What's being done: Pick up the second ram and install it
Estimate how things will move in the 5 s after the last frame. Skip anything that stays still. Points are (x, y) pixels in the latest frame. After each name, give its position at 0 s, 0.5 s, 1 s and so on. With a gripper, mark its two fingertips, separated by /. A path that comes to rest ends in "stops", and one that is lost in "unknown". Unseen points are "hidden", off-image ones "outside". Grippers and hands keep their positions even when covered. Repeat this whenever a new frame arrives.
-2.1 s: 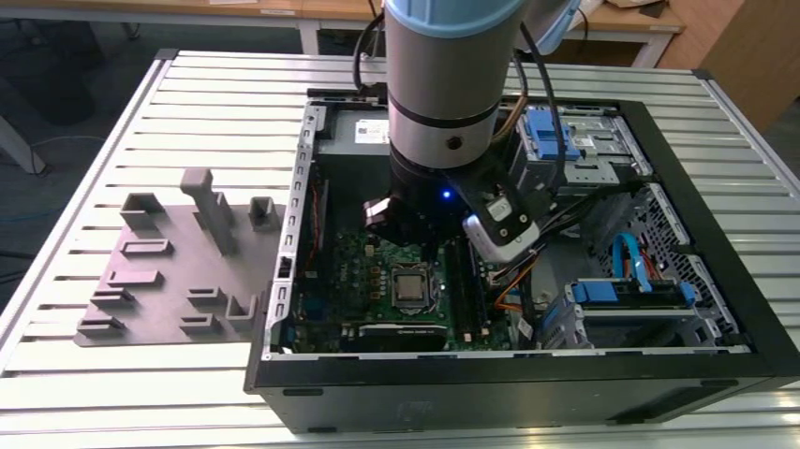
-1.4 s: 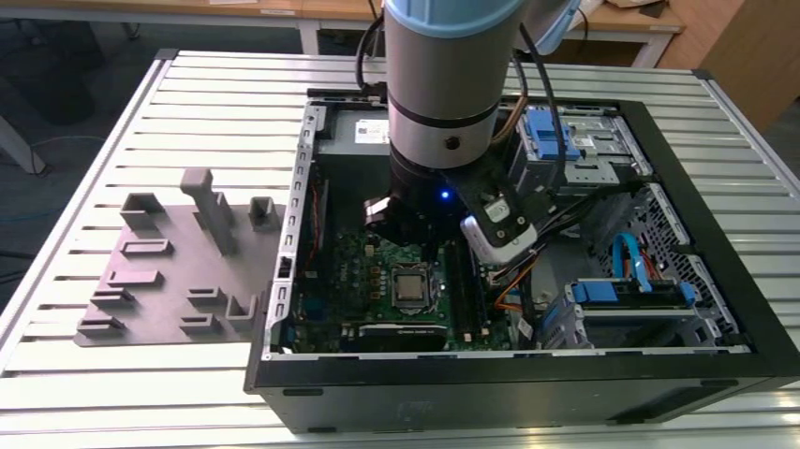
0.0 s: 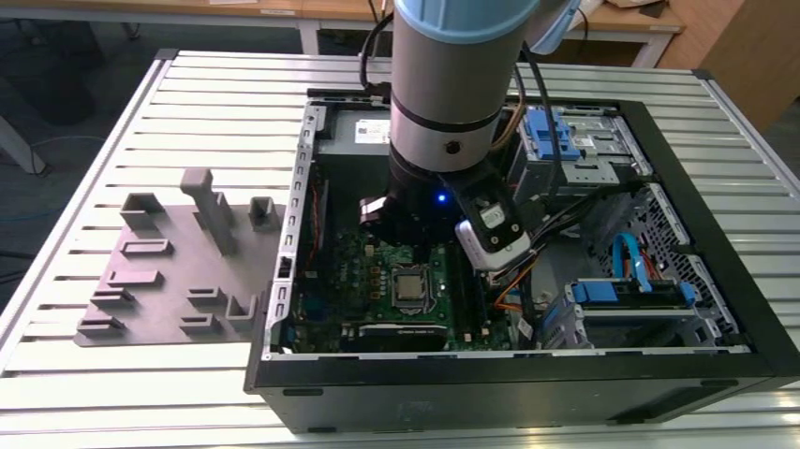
RAM stick: (421, 258) (421, 258) (424, 259) (429, 261) (441, 263) (452, 264) (460, 267) (464, 269) (466, 271) stops
gripper: (421, 253)/(420, 253) (421, 253)/(421, 253) (421, 253)/(421, 253) (428, 254)/(427, 254) (439, 255)/(438, 255) (451, 256)/(450, 256) (458, 257)/(457, 257) (462, 258)/(462, 258) stops

